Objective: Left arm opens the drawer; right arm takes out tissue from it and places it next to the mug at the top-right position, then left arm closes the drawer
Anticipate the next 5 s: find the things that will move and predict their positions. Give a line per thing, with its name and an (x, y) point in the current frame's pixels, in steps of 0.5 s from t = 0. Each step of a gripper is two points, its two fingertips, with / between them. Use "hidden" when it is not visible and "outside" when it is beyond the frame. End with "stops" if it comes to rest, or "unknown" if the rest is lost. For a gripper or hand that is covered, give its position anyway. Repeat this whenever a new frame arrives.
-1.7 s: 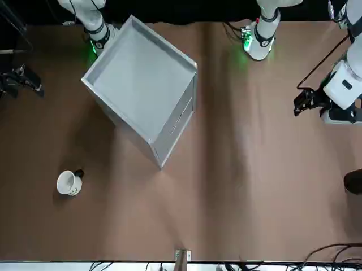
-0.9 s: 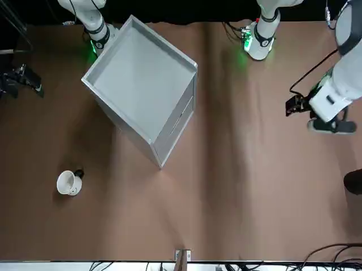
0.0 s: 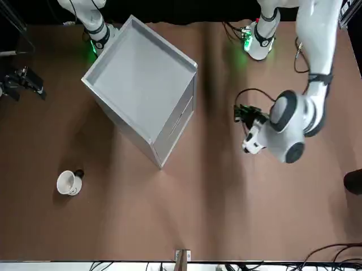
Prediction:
left gripper: (45, 99)/(18, 100) (46, 99)/(20, 101) (48, 100)/(21, 101) (49, 100)/(22, 102) (49, 100)/(22, 102) (49, 100)/(22, 102) (49, 100)/(22, 102) (50, 100)/(23, 102) stops
right gripper: (235, 111)/(235, 120) (223, 112)/(220, 119) (210, 114)/(204, 117) (202, 115)/(195, 118) (197, 117)/(190, 120) (193, 119)/(186, 123) (189, 121)/(182, 127) (184, 121)/(178, 127) (180, 120)/(175, 126) stops

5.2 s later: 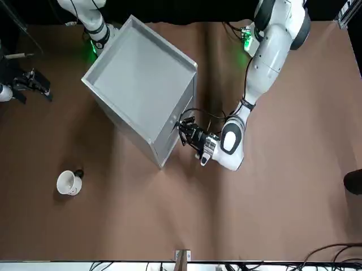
grey drawer with wooden interior: (153, 103) (153, 103) (157, 105) (163, 109) (169, 113) (177, 118) (185, 124) (190, 127) stops
green and yellow tissue pack: hidden hidden hidden hidden (170, 122) (178, 128) (186, 134) (190, 138) stops
left gripper: (51, 100)/(25, 103) (51, 100)/(24, 103) (50, 100)/(24, 103) (50, 101)/(24, 103) (50, 102)/(24, 104) (69, 106)/(44, 109) (89, 110)/(64, 114) (115, 116)/(91, 119) (141, 123)/(119, 124) (159, 123)/(137, 123) (175, 123)/(154, 122)
right gripper: (177, 122)/(175, 125) (177, 122)/(176, 124) (181, 124)/(180, 127) (187, 128)/(185, 131) (193, 133)/(191, 135) (201, 138)/(199, 141) (209, 144)/(207, 146) (214, 147)/(212, 151) (215, 143)/(211, 151) (219, 143)/(216, 153) (232, 148)/(226, 162)

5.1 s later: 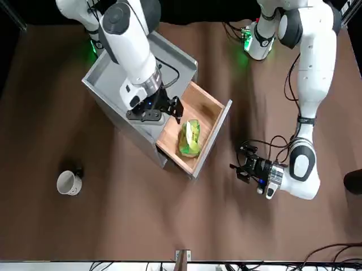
green and yellow tissue pack: (189, 138) (189, 138) (189, 138) (189, 138) (189, 138) (190, 139) (187, 134) (179, 120) (146, 132) (94, 162) (92, 162)
left gripper: (179, 123)/(158, 123) (191, 124)/(171, 124) (199, 132)/(179, 131) (202, 135)/(183, 135) (201, 136)/(185, 136) (198, 135)/(187, 135) (191, 129)/(184, 130) (179, 115)/(174, 117) (144, 128)/(140, 130) (93, 161)/(91, 164) (92, 163)/(91, 166)
right gripper: (237, 150)/(230, 165) (251, 143)/(242, 161) (270, 138)/(261, 151) (281, 130)/(280, 135) (285, 115)/(287, 120) (284, 108)/(286, 113) (284, 104)/(286, 110) (284, 109)/(285, 114) (285, 110)/(286, 115) (287, 110)/(289, 114) (287, 112)/(289, 117)

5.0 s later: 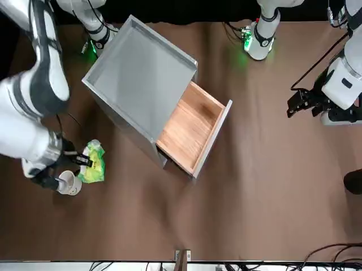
grey drawer with wooden interior: (189, 128) (189, 128) (189, 128) (189, 128) (189, 128) (189, 128) (189, 128) (185, 124) (171, 115) (157, 105) (153, 103)
green and yellow tissue pack: (92, 162) (100, 169) (97, 178) (95, 185) (94, 187) stops
left gripper: (92, 163)/(91, 166) (100, 171)/(99, 175) (98, 178)/(96, 182) (95, 183)/(94, 188) (95, 184)/(94, 189) (99, 183)/(96, 189) (90, 177)/(84, 185) (57, 141)/(39, 148) (37, 107)/(11, 111) (35, 100)/(8, 103) (33, 104)/(6, 106)
right gripper: (287, 112)/(289, 117) (288, 114)/(290, 119) (287, 115)/(289, 120) (286, 116)/(289, 121) (284, 118)/(285, 123) (262, 125)/(265, 130) (237, 136)/(240, 141) (220, 141)/(223, 147) (200, 133)/(204, 140) (186, 122)/(189, 128) (181, 119)/(184, 125)

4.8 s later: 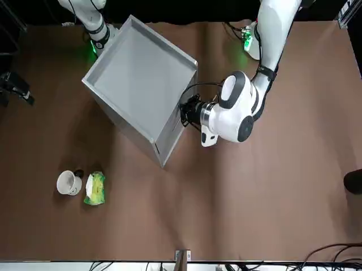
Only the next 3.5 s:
right gripper: (182, 119)/(184, 125) (181, 119)/(184, 125) (181, 119)/(184, 125) (191, 125)/(195, 132) (225, 144)/(232, 152) (248, 149)/(252, 156) (279, 129)/(281, 134) (296, 115)/(298, 120)

